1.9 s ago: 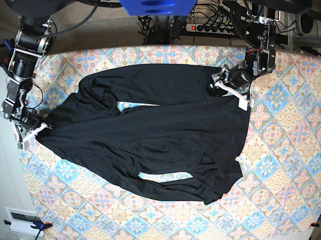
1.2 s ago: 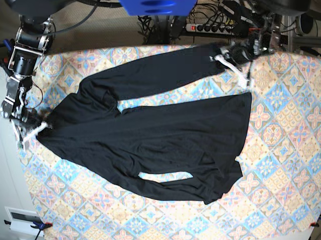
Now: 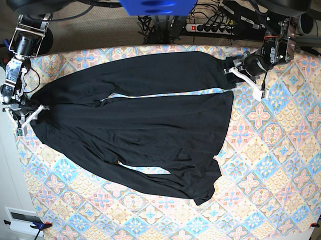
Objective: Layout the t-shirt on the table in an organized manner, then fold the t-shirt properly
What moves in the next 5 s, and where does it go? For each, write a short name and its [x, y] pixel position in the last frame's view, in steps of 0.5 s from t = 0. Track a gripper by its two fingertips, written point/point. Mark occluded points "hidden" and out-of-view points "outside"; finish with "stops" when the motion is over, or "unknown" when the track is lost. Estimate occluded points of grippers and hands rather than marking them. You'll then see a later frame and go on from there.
black long-sleeved t-shirt: [143, 121] [142, 121] [142, 121] [141, 121] [140, 121] [132, 118] stops
robot's left gripper: [227, 81]/[227, 81] [219, 78]/[218, 78] [219, 79]/[218, 79] [223, 85]/[222, 85] [223, 88]/[223, 88] [224, 85]/[223, 85] [212, 94]/[211, 94] [219, 83]/[213, 83] [224, 125]/[213, 127] [213, 168]/[203, 174] [204, 157]/[193, 163]
robot's right gripper: [37, 115]/[30, 115] [60, 102]/[53, 104] [80, 98]/[73, 101] [88, 81]/[82, 85] [76, 67]/[70, 71] [55, 73]/[51, 74] [54, 74]/[50, 75] [67, 90]/[63, 91] stops

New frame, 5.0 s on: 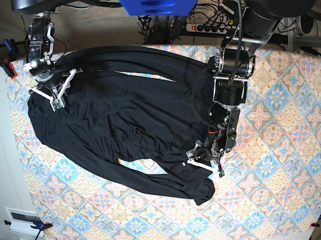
black long-sleeved t-shirt: [130, 117] [129, 117] [128, 119] [128, 120] [128, 120] [128, 120] [128, 120] [129, 119] [129, 119] [129, 119] [139, 120]
robot's left gripper: [204, 157]/[193, 163] [172, 174]/[171, 174] [163, 213]/[163, 213] [199, 199]/[192, 201] [198, 148]/[190, 149] [209, 115]/[198, 115] [208, 109]/[199, 109] [235, 108]/[234, 108] [230, 117]/[226, 117] [221, 111]/[209, 110] [239, 110]/[239, 110]

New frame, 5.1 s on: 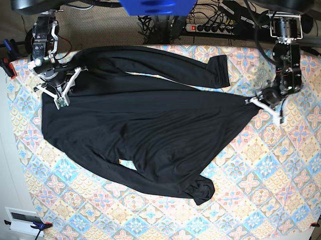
black long-sleeved t-shirt: [142, 121] [150, 118] [151, 118] [152, 118] [154, 118] [162, 120] [172, 123] [184, 128] stops
robot's left gripper: [255, 107]/[254, 108] [267, 96]/[266, 96] [271, 114]/[257, 116] [238, 169]/[224, 172] [212, 166]/[197, 165] [218, 167]/[217, 167] [283, 173]/[282, 174] [281, 159]/[271, 163] [261, 146]/[251, 152] [254, 131]/[244, 136] [254, 132]/[244, 137]
robot's right gripper: [72, 89]/[68, 90] [81, 105]/[77, 107] [73, 116]/[69, 117] [71, 120]/[67, 121] [71, 118]/[67, 119] [71, 117]/[67, 119] [72, 120]/[68, 121] [98, 137]/[90, 141] [93, 145]/[82, 150] [107, 147]/[94, 152] [117, 141]/[104, 145]

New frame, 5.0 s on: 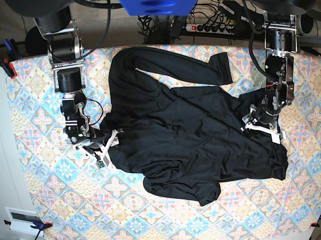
black long-sleeved t-shirt: [184, 128] [184, 128] [181, 130] [178, 133] [176, 136] [174, 136] [174, 136] [174, 136] [169, 134] [158, 128] [153, 126]
robot's left gripper: [254, 132]/[244, 137] [254, 133]/[244, 138] [254, 132]/[244, 137] [253, 130]/[244, 136] [249, 125]/[239, 129] [252, 112]/[242, 116] [252, 111]/[242, 116] [252, 112]/[242, 117] [252, 112]/[242, 117] [253, 113]/[243, 118] [249, 121]/[240, 127]
robot's right gripper: [117, 141]/[104, 145] [109, 144]/[108, 144] [98, 175]/[97, 175] [80, 196]/[78, 197] [86, 179]/[80, 182] [84, 157]/[76, 158] [90, 141]/[82, 141] [93, 137]/[84, 137] [92, 135]/[91, 135] [61, 108]/[61, 108] [53, 100]/[53, 100]

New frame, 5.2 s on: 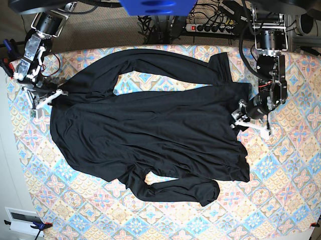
robot's left gripper: [238, 124]/[229, 130] [234, 123]/[233, 124] [256, 116]/[256, 116] [267, 112]/[256, 119] [260, 135]/[247, 145] [252, 173]/[252, 173] [275, 173]/[268, 179] [257, 143]/[249, 148] [246, 97]/[239, 102] [237, 70]/[226, 77] [228, 68]/[216, 74]

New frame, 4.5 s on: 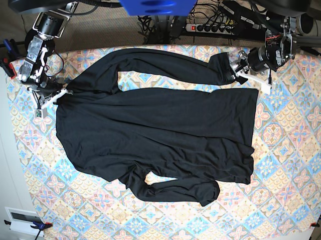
black long-sleeved t-shirt: [156, 126] [156, 126] [156, 126] [157, 131] [158, 136] stops
robot's left gripper: [237, 71]/[226, 78] [230, 68]/[218, 74] [210, 77]/[209, 77] [257, 113]/[256, 114] [269, 120]/[268, 121] [261, 108]/[260, 109] [256, 97]/[248, 104] [257, 86]/[250, 95] [245, 94]/[236, 102] [245, 101]/[244, 101] [257, 108]/[256, 109]
robot's right gripper: [61, 98]/[60, 98] [61, 99]/[60, 98] [61, 99]/[61, 99] [61, 106]/[61, 106] [61, 104]/[61, 104] [66, 107]/[66, 107] [69, 106]/[69, 106] [69, 106]/[69, 106] [69, 106]/[69, 106] [68, 109]/[67, 109] [79, 108]/[71, 110]

